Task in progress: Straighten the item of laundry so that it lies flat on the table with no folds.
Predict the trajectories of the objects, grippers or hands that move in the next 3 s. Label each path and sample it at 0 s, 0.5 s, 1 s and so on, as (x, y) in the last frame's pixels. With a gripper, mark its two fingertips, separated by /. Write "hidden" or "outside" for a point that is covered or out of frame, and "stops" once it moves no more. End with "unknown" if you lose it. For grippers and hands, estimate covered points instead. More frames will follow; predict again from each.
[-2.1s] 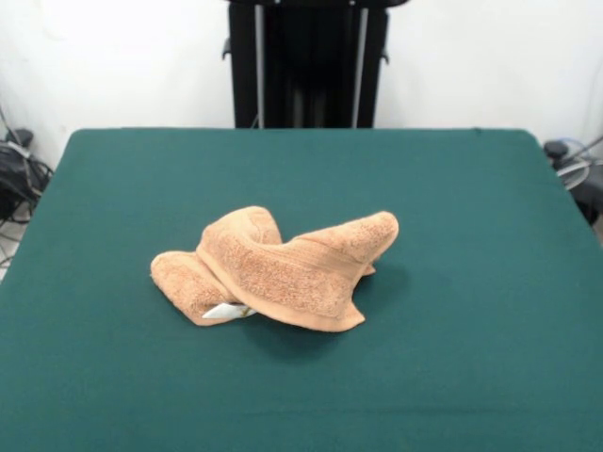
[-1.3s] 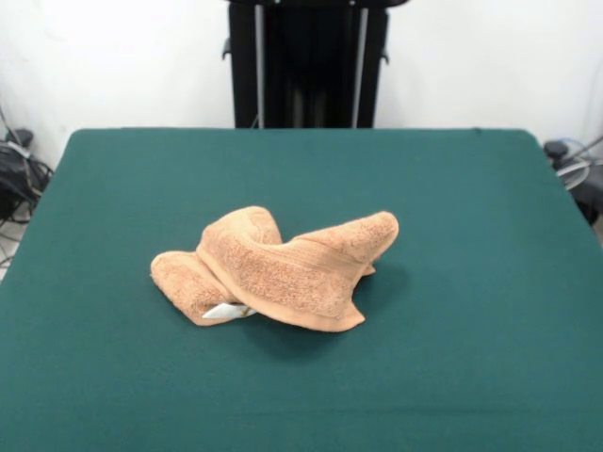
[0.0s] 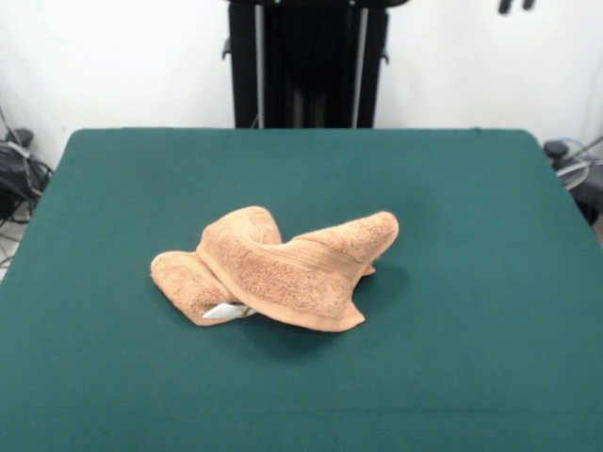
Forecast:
robot gripper: (503, 11)/(527, 8) outside outside outside outside (551, 1)/(572, 6) (525, 33)/(547, 36)

